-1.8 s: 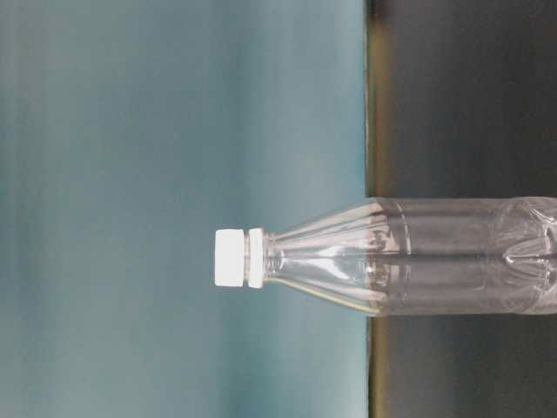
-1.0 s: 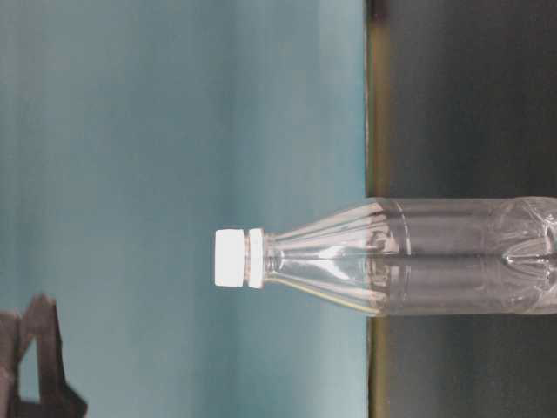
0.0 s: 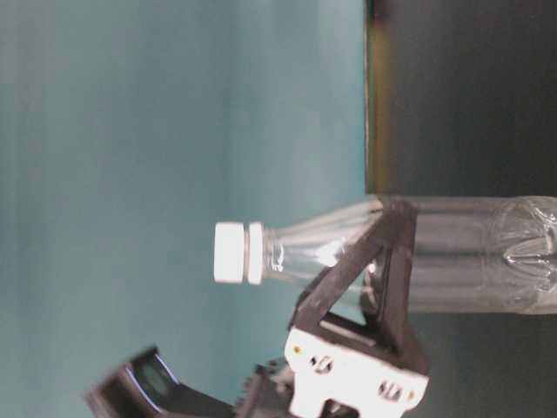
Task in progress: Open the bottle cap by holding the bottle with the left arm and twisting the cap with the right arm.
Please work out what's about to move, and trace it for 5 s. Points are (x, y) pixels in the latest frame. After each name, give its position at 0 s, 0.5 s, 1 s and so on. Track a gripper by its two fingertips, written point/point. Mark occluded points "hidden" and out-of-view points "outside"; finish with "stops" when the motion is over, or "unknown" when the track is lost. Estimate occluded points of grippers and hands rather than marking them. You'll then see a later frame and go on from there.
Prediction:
clear plastic bottle: (409, 254) (408, 244) (408, 267) (407, 283) (407, 274) (407, 266) (407, 265) (407, 266) (407, 266) (407, 264) (398, 261)
white bottle cap: (229, 253) (230, 233) (228, 262) (226, 282) (225, 269) (225, 257) (225, 257) (225, 259) (225, 259) (225, 257) (212, 263)
left gripper: outside outside outside outside outside (197, 226)/(148, 306) (228, 224)/(188, 303) (246, 221)/(209, 302) (250, 218)/(217, 295) (251, 225)/(228, 282) (229, 243)/(219, 273)
right gripper: (399, 200)/(372, 214) (436, 181)/(396, 205) (503, 219)/(448, 239) (554, 247)/(488, 264) (549, 239)/(484, 259) (544, 232)/(480, 253) (545, 232)/(480, 253) (546, 233)/(480, 254) (546, 233)/(480, 254) (545, 231)/(480, 253) (529, 222)/(469, 246)

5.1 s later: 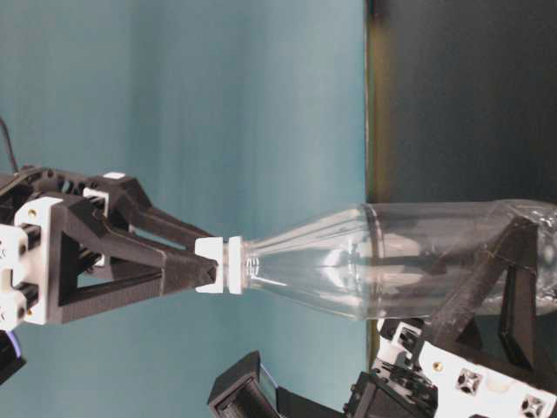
clear plastic bottle: (396, 260) (401, 256) (410, 256) (409, 262) (409, 263) (409, 263) (409, 260) (409, 258) (409, 258) (410, 260) (412, 264)
white bottle cap: (209, 265) (216, 252) (226, 245) (225, 255) (225, 257) (226, 258) (225, 254) (225, 248) (225, 249) (224, 251) (225, 259)
left gripper: (223, 246)/(216, 272) (221, 253)/(225, 244) (230, 250)/(237, 234) (194, 238)/(160, 258) (208, 216)/(173, 289) (229, 204)/(201, 294) (240, 217)/(223, 283) (239, 227)/(229, 274) (233, 238)/(231, 263) (225, 266)/(233, 243) (230, 278)/(236, 243)
right gripper: (525, 220)/(466, 245) (531, 219)/(470, 242) (554, 226)/(486, 246) (549, 229)/(485, 250) (550, 229)/(485, 251) (550, 229)/(485, 251) (548, 226)/(484, 249) (548, 225)/(484, 247) (551, 226)/(486, 247) (552, 226)/(487, 249) (555, 228)/(490, 253)

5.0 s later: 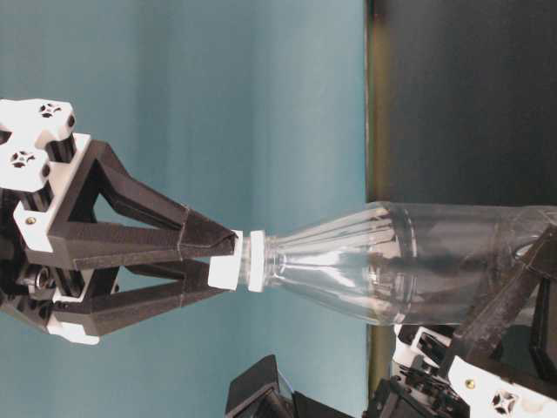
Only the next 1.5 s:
left gripper: (231, 278)/(237, 243) (196, 248)/(198, 211) (162, 218)/(160, 178) (128, 188)/(122, 146)

